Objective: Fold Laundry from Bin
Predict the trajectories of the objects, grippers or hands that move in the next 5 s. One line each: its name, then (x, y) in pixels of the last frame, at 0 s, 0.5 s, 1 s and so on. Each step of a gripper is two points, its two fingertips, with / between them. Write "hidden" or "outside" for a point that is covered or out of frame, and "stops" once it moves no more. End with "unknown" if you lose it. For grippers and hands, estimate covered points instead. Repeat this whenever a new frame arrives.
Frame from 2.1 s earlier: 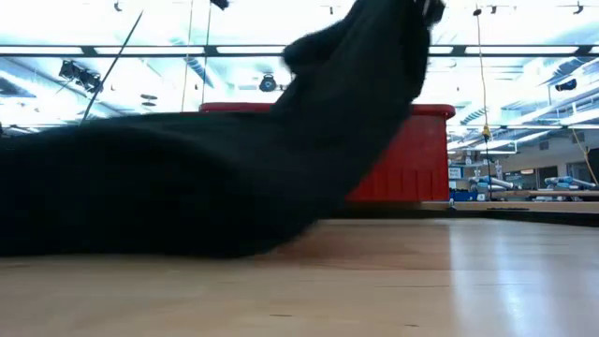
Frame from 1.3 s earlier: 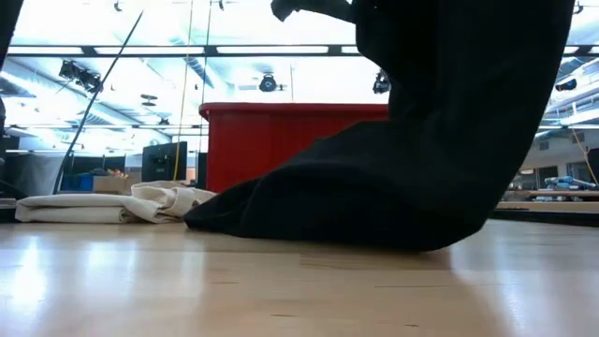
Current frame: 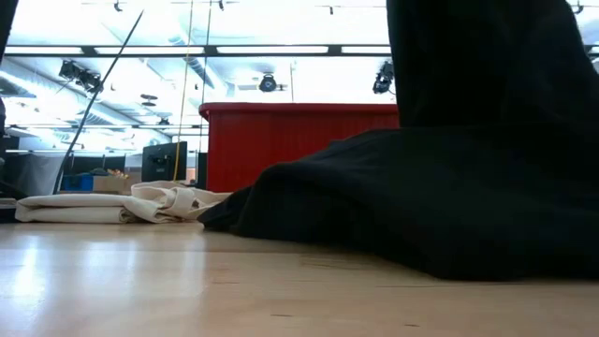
black t-shirt: (449, 178) (449, 178) (449, 178) (460, 155) (505, 121) (526, 70) (496, 19) (360, 89) hidden (386, 126) (298, 114)

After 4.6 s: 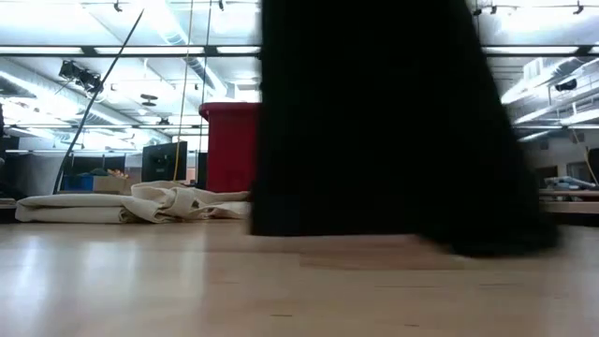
black t-shirt: (386, 126) (265, 109) (367, 157) (456, 119) (438, 100) (448, 107) (445, 114) (419, 124) (368, 127) (303, 122) (303, 128)
robot's right gripper: outside outside outside outside outside outside outside outside outside outside (418, 30)/(418, 31)

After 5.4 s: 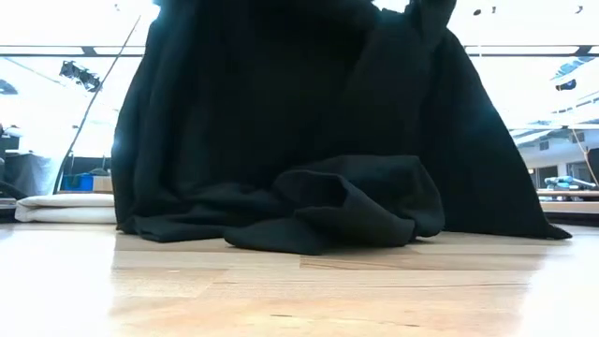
black t-shirt: (314, 133) (299, 131) (211, 122) (197, 114) (212, 112) (268, 112) (307, 113) (310, 113) (302, 108) (304, 114) (301, 148)
robot's right gripper: (434, 49)/(432, 54) (385, 51)/(388, 70) (388, 29)/(388, 31) outside outside outside outside outside outside outside outside

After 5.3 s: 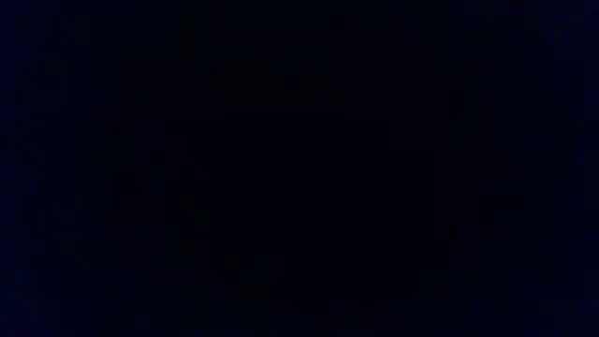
black t-shirt: (299, 168) (299, 168) hidden hidden (303, 180) (324, 202) (344, 216) (336, 231) (328, 242) (325, 242) (320, 243)
robot's left gripper: outside outside outside outside outside outside (276, 6)/(277, 6) (309, 94)/(309, 93) (343, 114)/(344, 113) (354, 87)/(354, 85) (346, 91)/(353, 65)
robot's right gripper: outside outside outside outside outside outside (450, 3)/(451, 5) (431, 103)/(432, 104) (404, 147)/(411, 149) (399, 128)/(408, 129) (422, 121)/(436, 128)

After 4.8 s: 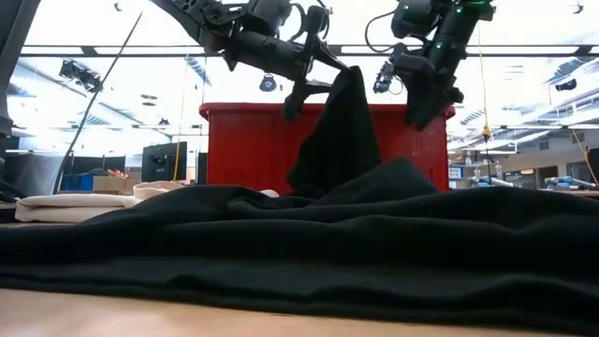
black t-shirt: (320, 243) (320, 243) (320, 243) (320, 243) (322, 243) (326, 244) (326, 245) (319, 248) (318, 248) (318, 248) (301, 235)
robot's left gripper: (349, 91)/(355, 73) (352, 85)/(358, 58) (352, 91)/(360, 68) (356, 84)/(363, 61) (358, 72)/(365, 49) (361, 49)/(360, 10) (330, 89)/(338, 62) (216, 104)/(221, 73) (27, 191)/(31, 166) outside outside
robot's right gripper: (407, 126)/(418, 131) (383, 72)/(391, 100) (346, 75)/(361, 99) (317, 122)/(329, 135) (346, 87)/(346, 87) (470, 94)/(470, 94) (508, 102)/(509, 103) (496, 77)/(499, 91) (477, 63)/(476, 90) (477, 68)/(474, 93) (464, 61)/(460, 86)

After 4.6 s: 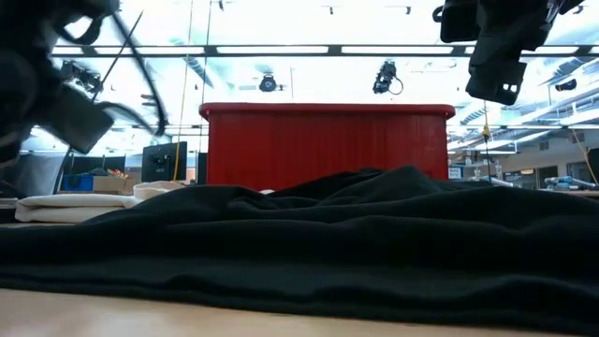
black t-shirt: (318, 248) (296, 231) (275, 215) (245, 197) (184, 173) (157, 177) (177, 197) (187, 213) (187, 213) (187, 215) (225, 210)
robot's left gripper: outside outside (72, 29)/(73, 28) outside outside outside (168, 40)/(167, 37) (131, 183)/(126, 182) (100, 82)/(78, 15) (58, 242)/(41, 241) outside
robot's right gripper: (474, 68)/(471, 93) (462, 63)/(458, 87) (469, 95)/(460, 116) (419, 139)/(414, 156) (284, 167)/(289, 175) (328, 143)/(332, 153) (372, 136)/(376, 143) (401, 166)/(405, 171) (395, 184)/(400, 187) (339, 199)/(347, 202) (407, 190)/(412, 185)

